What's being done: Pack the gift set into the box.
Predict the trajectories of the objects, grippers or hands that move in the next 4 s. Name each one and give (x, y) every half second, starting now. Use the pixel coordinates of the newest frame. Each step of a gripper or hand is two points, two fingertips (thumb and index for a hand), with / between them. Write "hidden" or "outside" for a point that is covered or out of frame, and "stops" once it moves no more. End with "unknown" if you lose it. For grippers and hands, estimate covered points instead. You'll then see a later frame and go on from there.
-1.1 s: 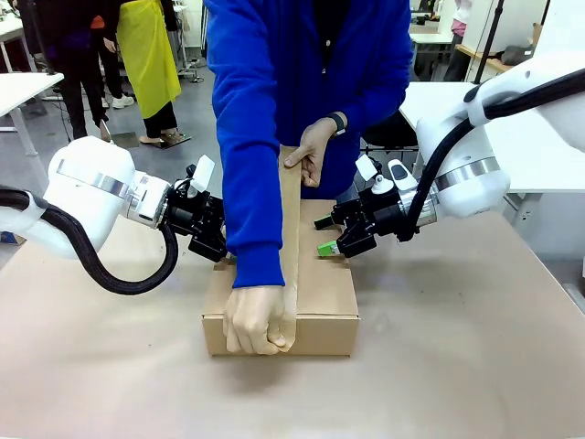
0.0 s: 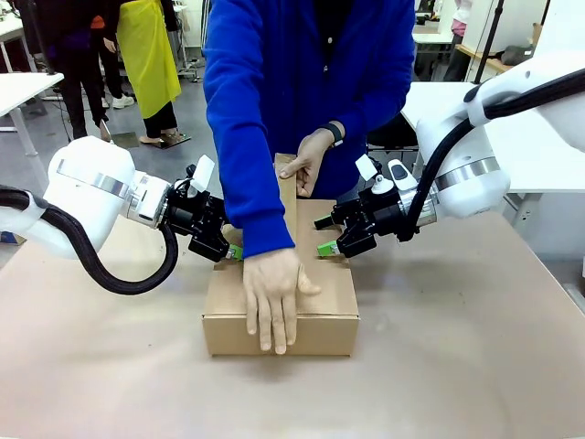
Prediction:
brown tape strip: (282, 255) (282, 257) (282, 259) (282, 261) (282, 263) stops
brown tape roll: (290, 181) (290, 181) (292, 182) (292, 185) (293, 189) (332, 183) (350, 186) hidden hidden
hand on the left: (321, 290)/(291, 344) (317, 247)/(294, 293) (317, 213)/(295, 254) (314, 192)/(295, 231) (310, 175)/(296, 211) (303, 191)/(294, 199) (308, 192)/(295, 209) outside outside
hand on the right: (281, 176)/(293, 185) (282, 176)/(294, 185) (284, 175)/(295, 186) (286, 180)/(297, 190) (288, 187)/(298, 196) (319, 183)/(314, 177) (339, 172)/(337, 167) (346, 195)/(353, 198) (350, 209)/(362, 217)
robot's left gripper: (248, 256)/(255, 227) (248, 256)/(255, 227) (248, 256)/(255, 227) (248, 256)/(255, 227) (248, 256)/(255, 227) (248, 256)/(255, 227) (248, 255)/(255, 226) (166, 220)/(182, 189) (77, 225)/(89, 194)
robot's right gripper: (315, 228)/(318, 251) (315, 228)/(318, 251) (315, 229)/(318, 251) (315, 229)/(318, 251) (315, 229)/(318, 251) (315, 229)/(318, 251) (316, 228)/(318, 250) (398, 189)/(397, 210) (500, 196)/(490, 213)

